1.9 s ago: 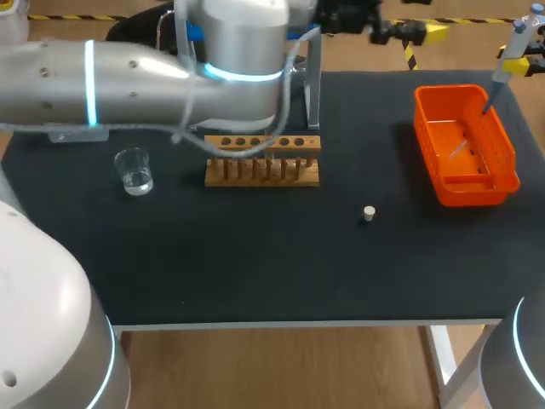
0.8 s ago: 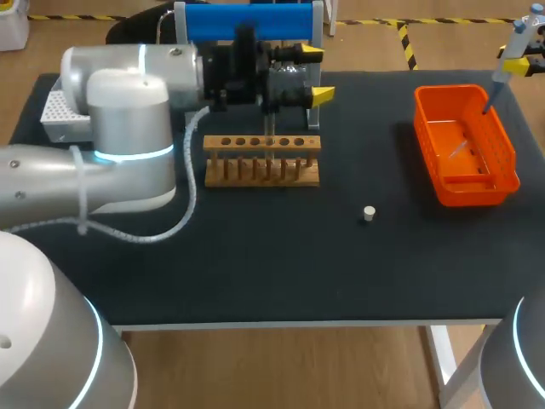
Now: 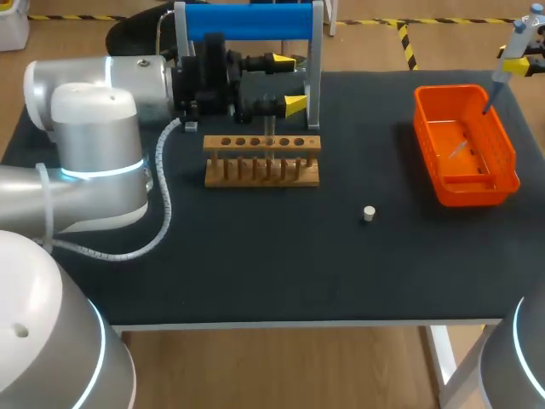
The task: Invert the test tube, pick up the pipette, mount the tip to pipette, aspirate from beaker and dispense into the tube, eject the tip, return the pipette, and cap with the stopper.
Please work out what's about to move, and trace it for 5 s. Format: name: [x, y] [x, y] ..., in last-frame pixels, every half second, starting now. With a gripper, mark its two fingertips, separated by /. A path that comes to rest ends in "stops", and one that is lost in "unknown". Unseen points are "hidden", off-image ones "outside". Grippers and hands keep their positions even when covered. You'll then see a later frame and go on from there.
grey and blue pipette: [513, 54] [513, 54] [496, 61] [432, 76] [374, 90] [338, 96] [309, 99] [287, 101] [277, 102] [274, 103] [273, 105]
robot's left gripper: [296, 65]/[307, 97] [296, 65]/[306, 97] [296, 65]/[306, 97] [296, 65]/[306, 97] [291, 68]/[301, 100] [275, 73]/[284, 107] [275, 73]/[284, 108] [275, 73]/[284, 108] [275, 73]/[284, 108] [277, 80]/[283, 101] [277, 84]/[281, 96]
robot's right gripper: [501, 63]/[497, 54] [501, 63]/[497, 54] [484, 72]/[480, 62] [421, 87]/[417, 78] [359, 101]/[356, 91] [317, 111]/[315, 101] [290, 115]/[287, 105] [272, 113]/[270, 103] [263, 114]/[261, 105] [260, 114]/[258, 105] [258, 116]/[256, 107]

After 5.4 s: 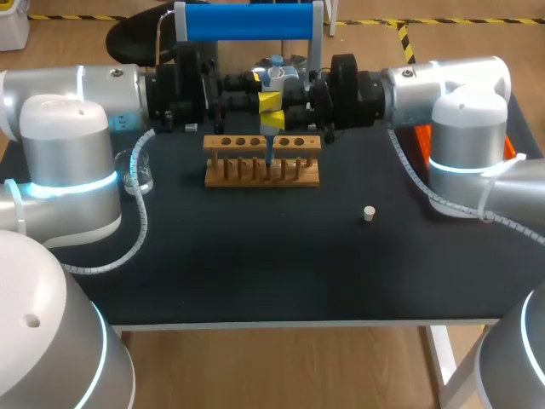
grey and blue pipette: [272, 107] [272, 107] [272, 107] [272, 107] [272, 107] [272, 107] [272, 107] [249, 92] [227, 73] [208, 54] [197, 42]
robot's left gripper: [278, 84]/[280, 94] [278, 86]/[281, 95] [278, 86]/[281, 95] [278, 86]/[281, 95] [278, 86]/[281, 95] [278, 86]/[281, 95] [278, 86]/[281, 95] [256, 69]/[260, 77] [205, 47]/[212, 53] [189, 27]/[197, 32] [195, 18]/[204, 22]
robot's right gripper: [258, 117]/[256, 108] [266, 125]/[260, 92] [311, 105]/[310, 71] [303, 68]/[310, 39] [286, 53]/[296, 26] [279, 57]/[290, 29] stops

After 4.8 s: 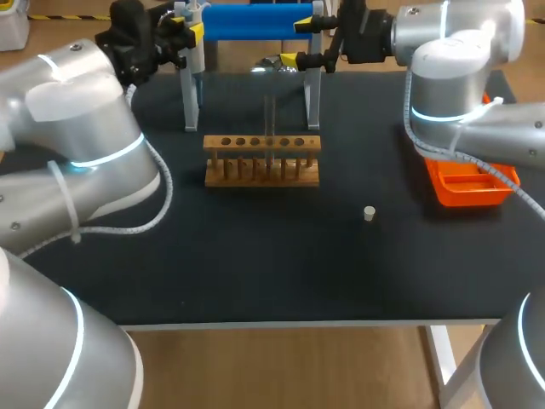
grey and blue pipette: [196, 43] [200, 41] [204, 40] [208, 39] [212, 39] [211, 40] [209, 40] [210, 42] stops
robot's left gripper: [193, 21]/[201, 25] [199, 14]/[209, 17] [201, 13]/[211, 15] [202, 13]/[213, 15] [205, 14]/[216, 15] [202, 12]/[213, 13] [202, 11]/[213, 12] [203, 16]/[213, 16] [203, 19]/[213, 20] [193, 15]/[229, 17] outside

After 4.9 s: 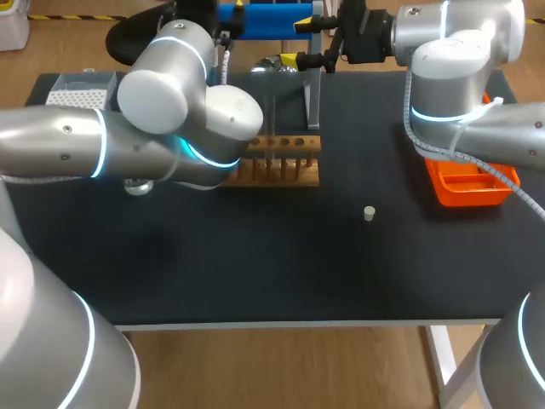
robot's left gripper: outside/[235, 2] outside/[247, 7] [204, 17]/[238, 42] [223, 47]/[245, 76] [242, 67]/[250, 97] [261, 83]/[267, 112] [269, 95]/[277, 123] [276, 99]/[284, 126] [281, 102]/[289, 130] stops

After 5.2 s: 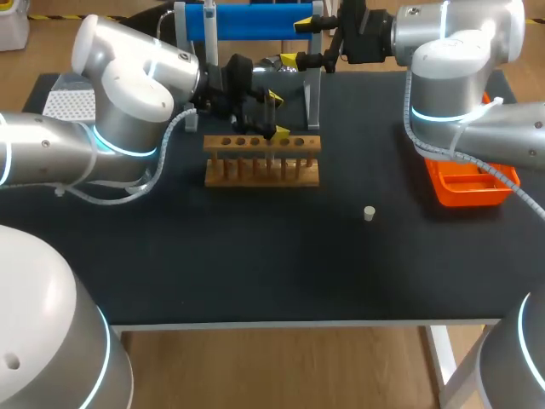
robot's right gripper: [279, 57]/[291, 30] [290, 64]/[301, 35] [340, 109]/[351, 77] [385, 167]/[395, 135] [395, 214]/[406, 181] [380, 228]/[395, 197] [366, 229]/[382, 200] [359, 228]/[377, 202] [358, 223]/[372, 203] [358, 219]/[370, 204] [359, 218]/[368, 206]

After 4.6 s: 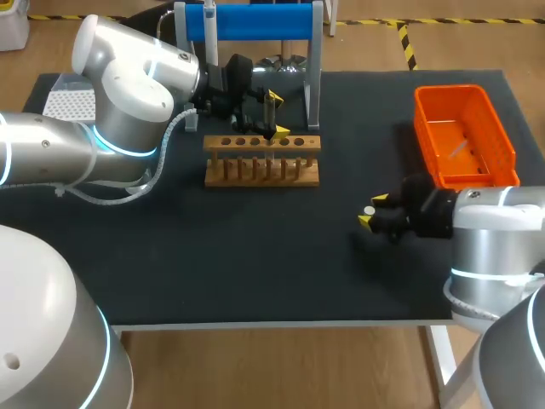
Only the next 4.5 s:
small white stopper: [369, 213] [369, 213] [369, 213] [369, 213] [364, 203] [350, 162] [333, 126] [320, 108] [321, 106] [299, 90]
robot's right gripper: [358, 219]/[369, 204] [358, 218]/[367, 206] [358, 216]/[366, 206] [361, 214]/[365, 209] [356, 203]/[359, 198] [347, 163]/[350, 156] [324, 126]/[325, 119] [313, 114]/[313, 108] [314, 112]/[314, 106] [294, 97]/[293, 91]

